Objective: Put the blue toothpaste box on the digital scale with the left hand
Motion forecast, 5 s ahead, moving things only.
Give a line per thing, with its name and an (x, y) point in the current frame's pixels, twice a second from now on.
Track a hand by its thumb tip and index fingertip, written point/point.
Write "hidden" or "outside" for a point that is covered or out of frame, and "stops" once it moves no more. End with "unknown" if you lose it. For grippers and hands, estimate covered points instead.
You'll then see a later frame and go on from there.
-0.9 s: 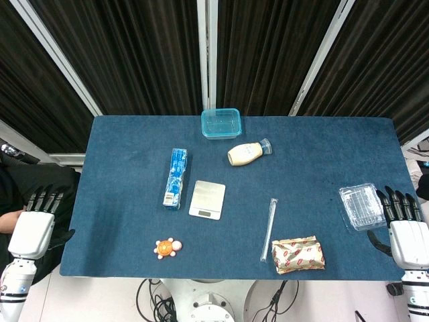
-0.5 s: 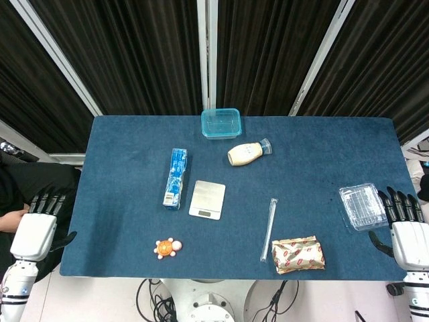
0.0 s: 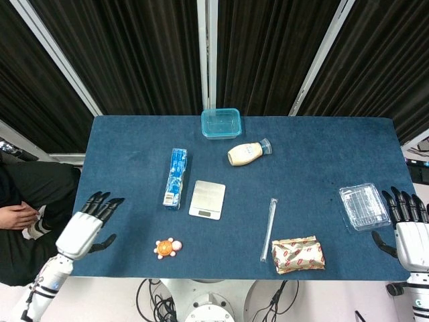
left robot hand: (115, 235)/(125, 199) (171, 241)/(184, 219) (182, 223)/(187, 214) (185, 220)/(190, 211) (188, 220)/(192, 211) (188, 219)/(192, 211) (188, 219)/(192, 211) (189, 219)/(193, 210) (186, 217)/(191, 207) (177, 209)/(182, 193) (168, 212)/(170, 166)
right robot hand: (373, 231)/(383, 191) (383, 232)/(395, 191) (387, 230)/(401, 190) (387, 229)/(400, 189) (390, 230)/(404, 191) (391, 229)/(404, 190) (391, 231)/(404, 191) (391, 231)/(405, 191) (391, 231)/(404, 192) (389, 231)/(403, 191) (385, 230)/(399, 191)
human hand on the left: (24, 207)/(36, 213) (17, 211)/(31, 221) (22, 213)/(30, 229) (20, 213)/(31, 224) (23, 213)/(32, 217) (15, 214)/(27, 223) (18, 217)/(31, 229) (19, 216)/(23, 234) (15, 210)/(23, 222) (16, 212)/(26, 222) (15, 211)/(19, 230)
human hand on the right: (23, 203)/(40, 214) (42, 213)/(47, 225) (46, 215)/(48, 224) (45, 214)/(48, 223) (38, 213)/(42, 225) (36, 214)/(39, 228) stops

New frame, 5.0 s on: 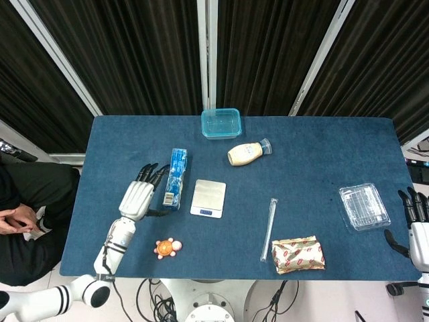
blue toothpaste box: (176, 178) (176, 178) (174, 178) (172, 178) (177, 179) (199, 181) (212, 192) (214, 196) stops
left robot hand: (168, 212)/(170, 166) (183, 199)/(179, 156) (179, 195)/(173, 155) (174, 195)/(168, 159) (177, 194)/(175, 167) (193, 197)/(200, 169) (206, 204)/(217, 179) (210, 206)/(226, 178) (198, 207)/(217, 171) (145, 214)/(151, 174) (79, 225)/(65, 186)
right robot hand: (385, 230)/(399, 191) (390, 230)/(405, 191) (395, 230)/(411, 191) (395, 231)/(411, 192) (395, 232)/(410, 192) (397, 231)/(413, 192) (403, 230)/(421, 191) (405, 229)/(425, 190) (402, 229)/(420, 190) (393, 231)/(407, 192) (383, 234)/(393, 195)
human hand on the left: (15, 211)/(19, 230) (11, 202)/(29, 224) (10, 201)/(29, 223) (16, 206)/(27, 227) (16, 208)/(28, 223) (17, 210)/(27, 217) (17, 211)/(28, 216) (5, 212)/(22, 216) (7, 213)/(22, 216) stops

